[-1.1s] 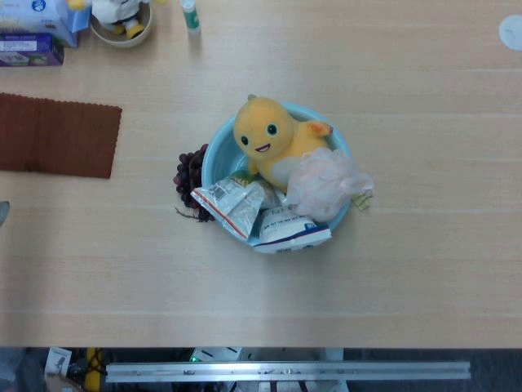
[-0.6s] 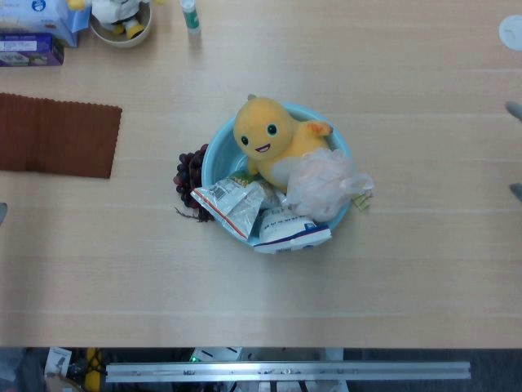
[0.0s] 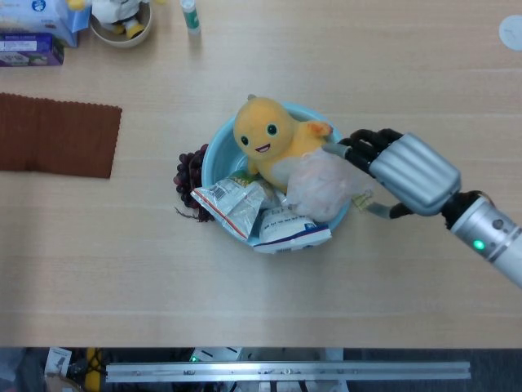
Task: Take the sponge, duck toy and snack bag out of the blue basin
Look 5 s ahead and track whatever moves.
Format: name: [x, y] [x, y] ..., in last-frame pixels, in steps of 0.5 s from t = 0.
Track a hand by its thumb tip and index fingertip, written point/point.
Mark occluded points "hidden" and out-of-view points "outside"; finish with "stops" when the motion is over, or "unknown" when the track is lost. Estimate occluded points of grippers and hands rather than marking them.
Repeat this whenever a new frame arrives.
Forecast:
pink mesh bath sponge: [325, 184] [321, 186] [322, 173] [378, 97] [386, 82] [360, 44] [360, 52] stops
yellow plush toy: [282, 145] [282, 145] [282, 143] [283, 144] [283, 144] [283, 144] [283, 144] [284, 145] [311, 128] [375, 94] [399, 104]
silver snack bag: [237, 202] [237, 202] [238, 202] [238, 202] [238, 202] [238, 202] [238, 202] [238, 201] [242, 198] [247, 193] [247, 193]
right robot hand: [369, 207]/[325, 146] [341, 212]/[291, 161] [337, 176]/[313, 144] [394, 100]/[383, 67] [398, 91]/[377, 31] [348, 136]/[313, 58] [309, 159]/[252, 89] [289, 158]/[236, 103] [312, 130]/[281, 86] [384, 92]/[358, 38] [407, 104]/[382, 43]

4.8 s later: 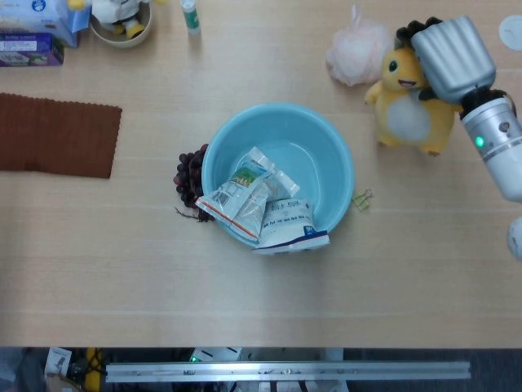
pink mesh bath sponge: [360, 53] [359, 52] [351, 40] stops
yellow plush toy: [412, 100] [378, 110] [338, 98] [338, 98] [338, 98] [338, 98] [338, 98] [339, 98] [353, 95] stops
silver snack bag: [247, 193] [247, 193] [247, 193] [247, 193] [246, 193] [246, 193] [255, 178] [328, 114] [420, 82] [434, 109] [410, 140]
white and blue packet: [289, 225] [289, 225] [289, 225] [289, 225] [289, 226] [288, 229] [285, 221] [277, 192] stops
right robot hand: [418, 96]/[398, 44] [390, 118]/[358, 41] [344, 155]/[297, 82] [296, 198]/[235, 139] [276, 207]/[212, 159] [267, 212]/[222, 179] [274, 194]/[237, 163] [341, 132]/[314, 89] [430, 100]/[411, 50] [455, 119]/[429, 56] [461, 117]/[440, 48]

